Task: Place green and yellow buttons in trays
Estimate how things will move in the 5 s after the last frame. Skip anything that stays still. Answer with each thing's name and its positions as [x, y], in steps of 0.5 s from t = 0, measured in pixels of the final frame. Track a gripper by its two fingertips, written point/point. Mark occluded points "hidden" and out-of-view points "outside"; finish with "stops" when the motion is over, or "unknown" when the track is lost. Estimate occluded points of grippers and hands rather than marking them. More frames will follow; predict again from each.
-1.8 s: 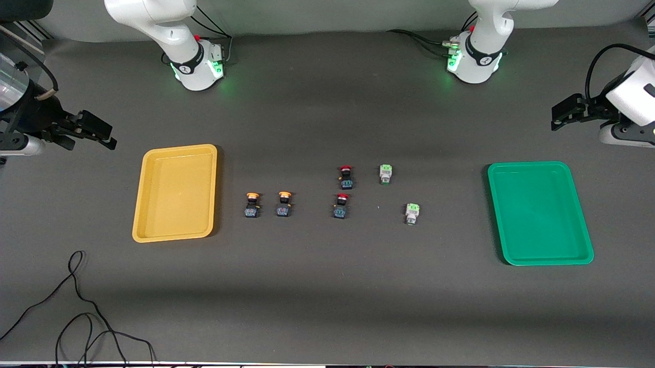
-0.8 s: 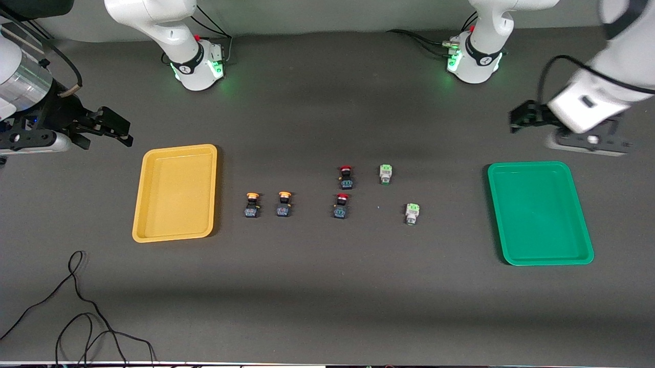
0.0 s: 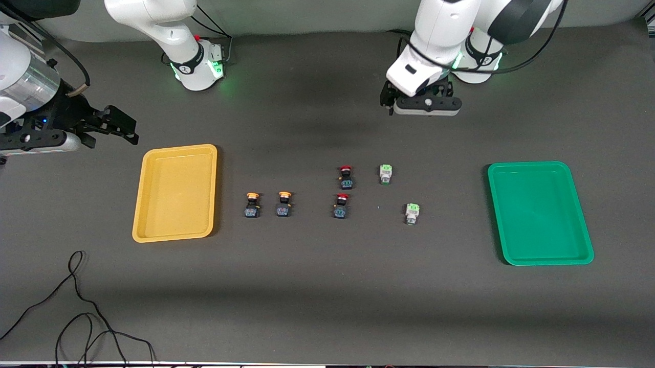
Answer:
green button: [385, 174] [385, 174] hidden hidden hidden [533, 194] [524, 205] [517, 213] stops
yellow button: [252, 204] [252, 204] [252, 204] [252, 204] [252, 204] [252, 204] [252, 205] [243, 200] [203, 185] [135, 191] [146, 193]
robot's left gripper: [392, 114]/[427, 114] [378, 150]/[408, 151] [374, 165]/[399, 167] [377, 168]/[393, 169] [388, 173]/[400, 173] [475, 182]/[490, 181] [528, 200]/[540, 200] [513, 209]/[532, 209] [544, 208]/[580, 208] [436, 206]/[469, 204] [401, 199]/[432, 200]
robot's right gripper: [96, 144]/[136, 141] [98, 142]/[137, 139] [150, 143]/[188, 142] [192, 170]/[224, 170] [219, 187]/[247, 187] [241, 197]/[267, 196] [246, 200]/[263, 200] [244, 202]/[253, 202] [200, 177]/[211, 177] [127, 184]/[138, 182] [145, 195]/[155, 193]

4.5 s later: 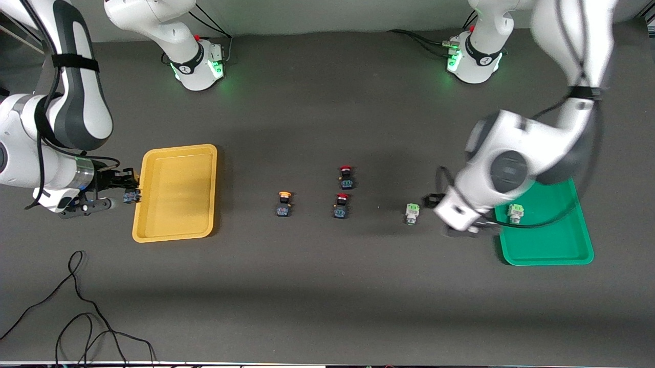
green button: [411, 214] hidden hidden hidden hidden hidden [591, 194] [565, 210] [558, 214] stops
yellow button: [131, 191] [147, 193] [155, 196] [160, 200] [161, 200] [161, 200] [161, 200] [161, 200] [161, 200] [161, 200] hidden
yellow button: [283, 203] [283, 203] [283, 203] [283, 203] [283, 203] [283, 203] [283, 204] [283, 205] [282, 205] [240, 193] [201, 194]
robot's left gripper: [430, 205]/[463, 203] [401, 200]/[432, 200] [398, 205]/[426, 207] [406, 210]/[418, 211] [418, 208]/[431, 207] [511, 184]/[525, 183] [605, 188]/[620, 186] [559, 209]/[571, 208] [562, 209]/[585, 207] [634, 169]/outside [623, 129]/outside
robot's right gripper: [126, 185]/[137, 183] [146, 195]/[156, 193] [151, 196]/[160, 194] [142, 193]/[165, 189] [150, 187]/[179, 184] [220, 189]/[249, 190] [259, 199]/[286, 201] [269, 203]/[294, 204] [276, 207]/[288, 207] [241, 193]/[254, 194] [177, 196]/[191, 195]

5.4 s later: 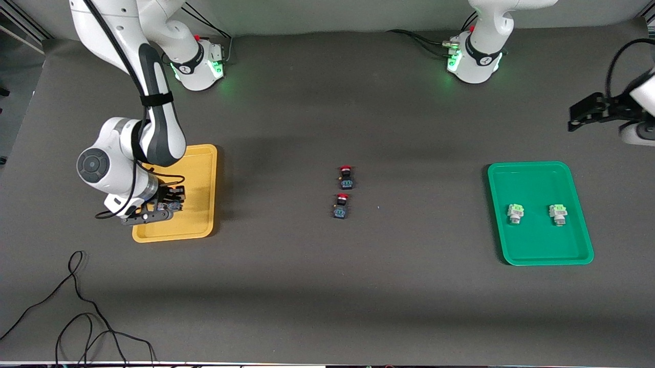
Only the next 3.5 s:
yellow button: [174, 198] [186, 198] stops
robot's left gripper: [572, 128]/[620, 132] [556, 131]/[602, 134] [552, 137]/[597, 140] [550, 137]/[596, 140] [555, 138]/[602, 140] [554, 138]/[601, 140] stops
robot's right gripper: [168, 202]/[181, 200] [182, 201]/[194, 198] [160, 201]/[186, 196] [115, 186]/[145, 180] [84, 167]/[122, 162] [89, 168]/[128, 163] [101, 173]/[140, 172] [87, 168]/[127, 164]

